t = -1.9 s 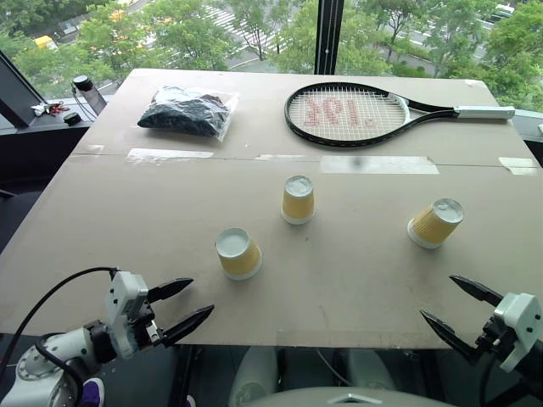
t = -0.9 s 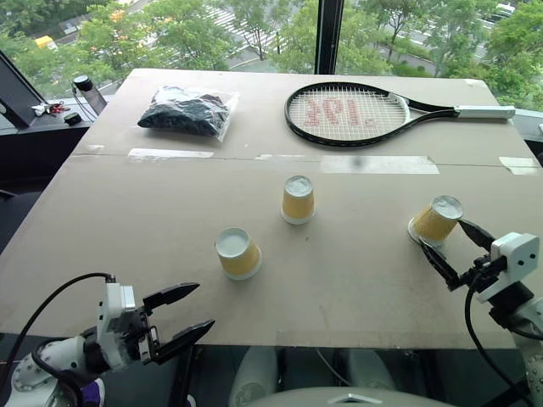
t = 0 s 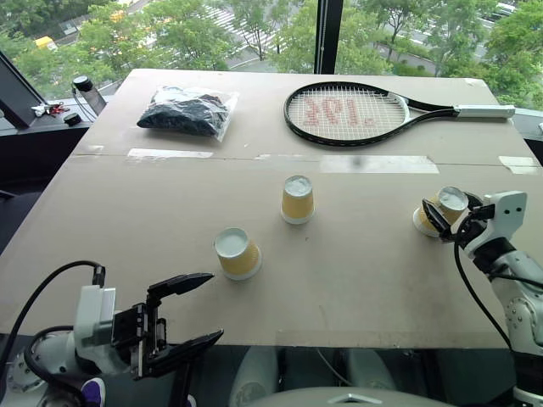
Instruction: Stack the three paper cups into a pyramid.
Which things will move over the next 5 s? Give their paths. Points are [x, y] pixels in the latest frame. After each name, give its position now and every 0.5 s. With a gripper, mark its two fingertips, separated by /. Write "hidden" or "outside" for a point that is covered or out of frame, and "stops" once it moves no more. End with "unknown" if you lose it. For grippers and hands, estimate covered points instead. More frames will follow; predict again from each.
yellow paper cup: [440, 212] [437, 211] [384, 209] [384, 216] stops
left gripper: [215, 276]/[224, 331] [203, 251]/[207, 304] [216, 252]/[218, 304] [210, 249]/[217, 295] [197, 233]/[211, 269] [186, 235]/[195, 267] [180, 243]/[192, 275] [175, 248]/[190, 281] [200, 234]/[220, 262] [224, 225]/[238, 255] [233, 222]/[243, 255]
right gripper: [459, 192]/[423, 199] [456, 192]/[423, 198] [397, 184]/[370, 203] [392, 190]/[366, 209] [386, 187]/[358, 215] [362, 170]/[337, 213] [326, 164]/[301, 201] [296, 161]/[271, 193] [312, 202]/[308, 258] [378, 226]/[371, 282] [394, 232]/[382, 287]

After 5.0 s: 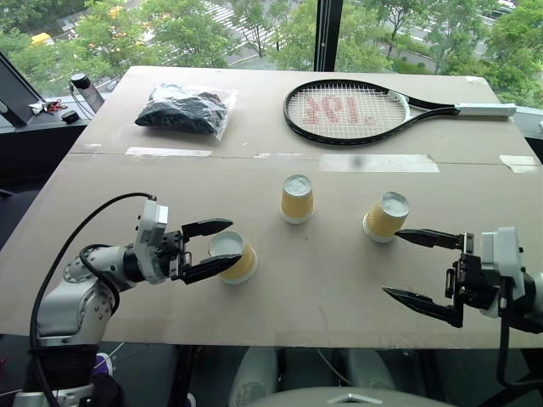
yellow paper cup: [233, 258] [236, 255] [270, 240] [318, 223] [337, 218] [351, 213] stops
yellow paper cup: [298, 200] [298, 200] [300, 200] [301, 199] [302, 196] [302, 194] [301, 192] [303, 192] [299, 188] stops
left gripper: [233, 222]/[243, 255] [229, 228]/[245, 256] [263, 218]/[280, 244] [315, 203]/[332, 225] [335, 198]/[352, 220] [351, 194]/[368, 215] [350, 192]/[367, 214] [352, 193]/[369, 215] [337, 174]/[357, 202] [288, 148]/[311, 171] [294, 168]/[316, 190]
right gripper: [394, 232]/[382, 287] [398, 235]/[386, 289] [403, 237]/[388, 288] [412, 239]/[391, 288] [435, 243]/[410, 287] [459, 248]/[429, 289] [491, 221]/[462, 259] [515, 207]/[504, 258] [514, 209]/[501, 259] [506, 215]/[494, 264] [502, 218]/[490, 267]

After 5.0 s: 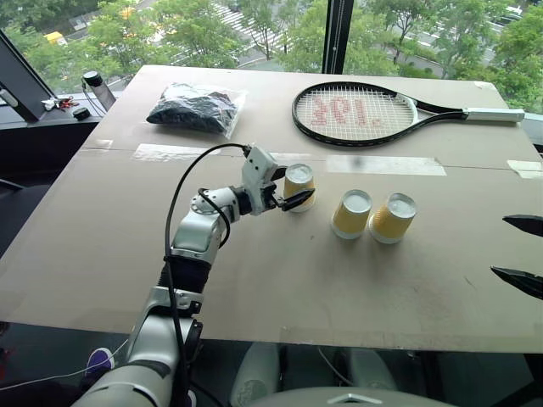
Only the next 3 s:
yellow paper cup: [299, 188] [300, 186] [384, 166] [387, 177] [388, 186] stops
left gripper: [294, 168]/[316, 190] [296, 169]/[313, 181] [386, 141]/[402, 164] [388, 152]/[404, 183] [391, 157]/[406, 196] [335, 163]/[348, 195] [266, 211]/[281, 240]
right gripper: [502, 218]/[490, 267] [501, 221]/[487, 270] [516, 222]/[497, 269] [515, 224]/[496, 270] [515, 225]/[495, 271] [513, 211]/[495, 256] [523, 223]/[508, 264]

